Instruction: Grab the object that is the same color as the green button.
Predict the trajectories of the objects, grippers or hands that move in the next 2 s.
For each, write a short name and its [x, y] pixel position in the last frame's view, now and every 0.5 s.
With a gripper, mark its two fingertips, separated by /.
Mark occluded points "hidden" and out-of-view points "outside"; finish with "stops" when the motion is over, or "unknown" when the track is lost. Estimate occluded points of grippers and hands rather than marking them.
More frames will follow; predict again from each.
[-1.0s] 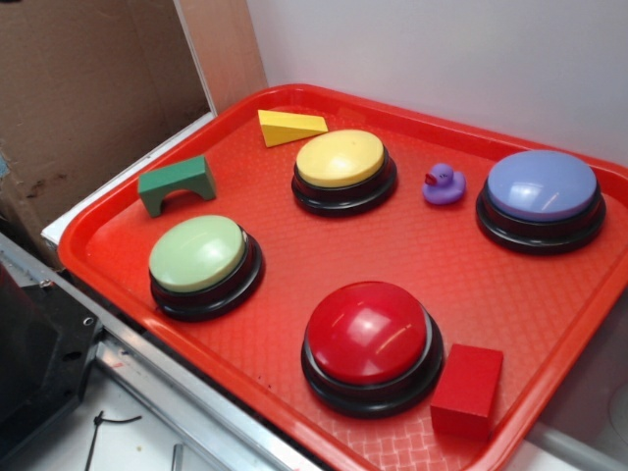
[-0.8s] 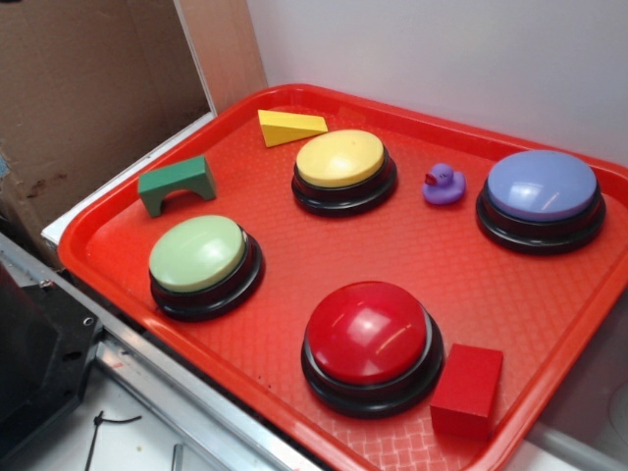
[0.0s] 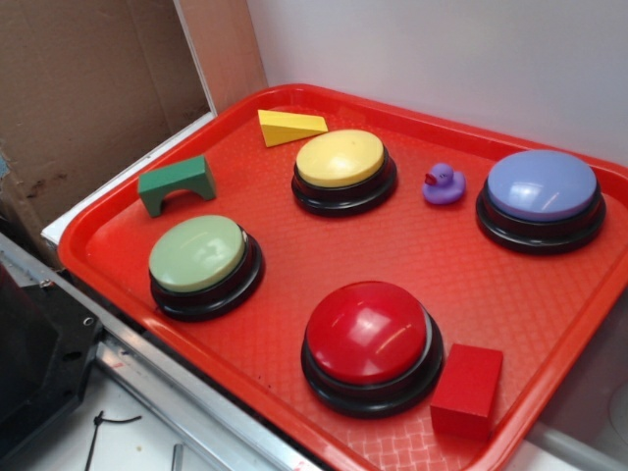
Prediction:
robot's right gripper: outside [86, 89]/[84, 128] [135, 141]/[125, 179] [162, 178]/[157, 217] [152, 195]/[158, 224]

